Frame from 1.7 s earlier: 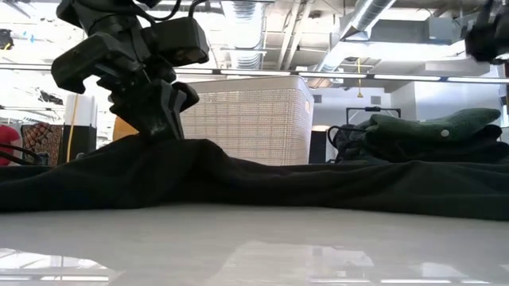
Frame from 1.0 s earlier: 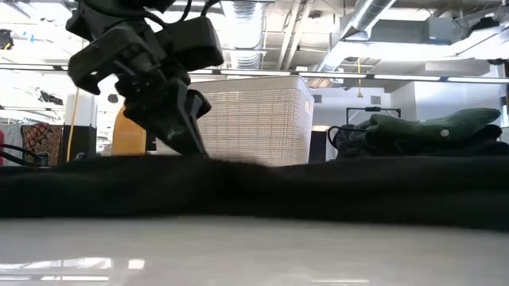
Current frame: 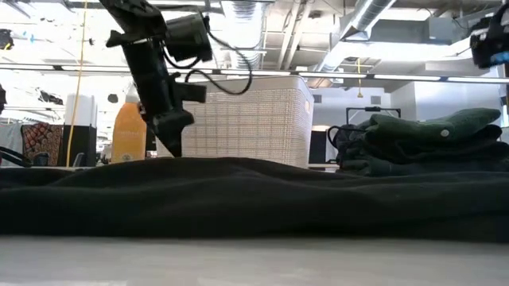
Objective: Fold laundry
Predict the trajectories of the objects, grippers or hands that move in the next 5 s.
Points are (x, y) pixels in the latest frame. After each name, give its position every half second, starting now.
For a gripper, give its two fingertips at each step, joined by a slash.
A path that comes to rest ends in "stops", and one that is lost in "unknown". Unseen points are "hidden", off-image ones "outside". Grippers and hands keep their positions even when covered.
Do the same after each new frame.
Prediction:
black garment: (254, 200) (254, 200) (254, 200) (254, 198) (254, 187) (254, 161) (254, 172) (254, 189) (254, 191) stops
left gripper: (176, 158)/(181, 156) (159, 171)/(172, 169) (144, 180)/(159, 179) (130, 165)/(136, 164) (120, 112)/(125, 110) (70, 93)/(77, 90) (16, 128)/(23, 126) outside outside outside (49, 144)/(58, 136)

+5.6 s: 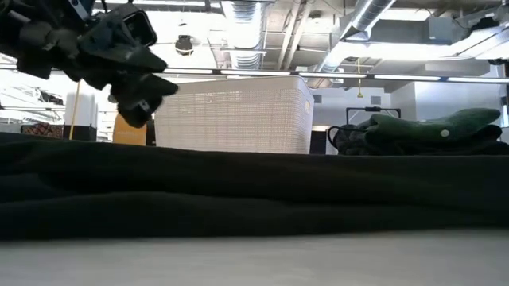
black garment: (251, 193) (251, 192) (251, 189) (251, 186) (251, 185) (251, 185) (251, 185) (251, 184) (252, 181) (249, 183) (243, 186)
left gripper: (177, 89)/(166, 65) (189, 173)/(213, 167) (185, 171)/(202, 166) (181, 169)/(190, 165) (181, 162)/(187, 158) (187, 155)/(193, 148) (194, 148)/(202, 137) (210, 124)/(214, 108) (192, 136)/(195, 126) (110, 162)/(117, 158) (42, 148)/(51, 145)
right gripper: outside outside outside (366, 141)/(377, 146) (383, 131)/(394, 138) outside outside outside (482, 176)/(491, 179) outside outside

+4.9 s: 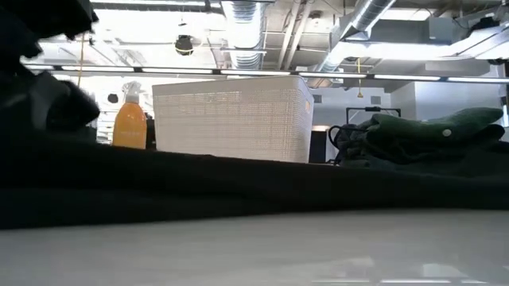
left gripper: (27, 168)/(37, 164) (100, 71)/(109, 65) (21, 107)/(33, 103) (30, 107)/(41, 103) (30, 107)/(41, 102) (32, 101)/(43, 95) (34, 93)/(46, 87) (32, 77)/(45, 73) (26, 64)/(40, 62) (23, 92)/(35, 88) (24, 148)/(36, 146)
right gripper: outside (487, 76)/(497, 80) (464, 174)/(479, 176) (470, 163)/(484, 164) (485, 164)/(496, 166) (474, 159)/(490, 167) (455, 151)/(479, 168) (466, 161)/(483, 171) (480, 173)/(489, 174) outside outside

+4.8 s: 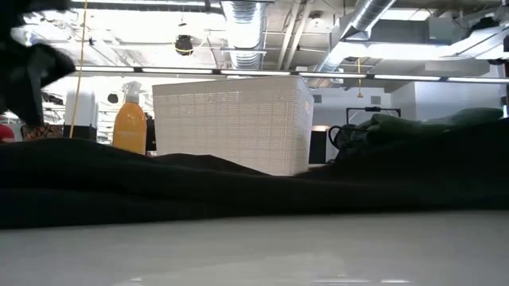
black garment: (256, 183) (248, 188) (230, 160) (254, 180) (256, 185) (253, 185) (251, 185) (250, 186) (244, 188) (239, 190) (226, 167)
left gripper: (30, 127)/(42, 126) (16, 179)/(28, 176) (33, 83)/(44, 80) (17, 155)/(29, 153) (30, 168)/(40, 165) (3, 169)/(12, 167) (0, 165)/(6, 163) (0, 162)/(5, 160) (0, 153)/(4, 151) (0, 116)/(4, 113) (0, 68)/(6, 65)

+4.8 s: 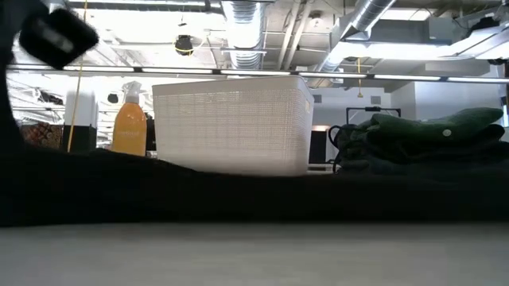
black garment: (237, 191) (208, 132) (208, 133) (207, 133) (238, 119) (252, 128) (254, 150) (255, 163) (261, 149) (264, 127) (256, 117)
left gripper: (0, 68)/(6, 65) outside outside outside outside outside outside outside (141, 46)/(147, 44) (92, 13)/(99, 12) outside
right gripper: outside outside outside outside outside outside outside (416, 36)/(424, 36) (414, 68)/(421, 68) (488, 56)/(495, 56) outside

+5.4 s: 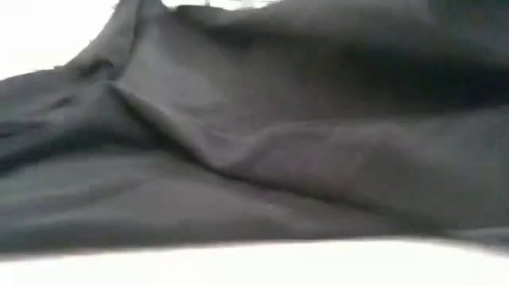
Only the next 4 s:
black garment: (262, 133) (274, 167) (271, 173) (267, 180) (264, 185) (264, 185) (264, 186) (276, 187) (293, 185)
left gripper: outside (136, 105)/(142, 104) (87, 113)/(93, 112) (39, 122)/(44, 119) (23, 120)/(28, 116) (138, 74)/(146, 70) (171, 160)/(185, 156) (147, 186)/(162, 182) (111, 187)/(126, 183)
right gripper: outside (413, 88)/(419, 88) outside outside outside (452, 164)/(469, 165) (478, 173)/(490, 174) outside outside

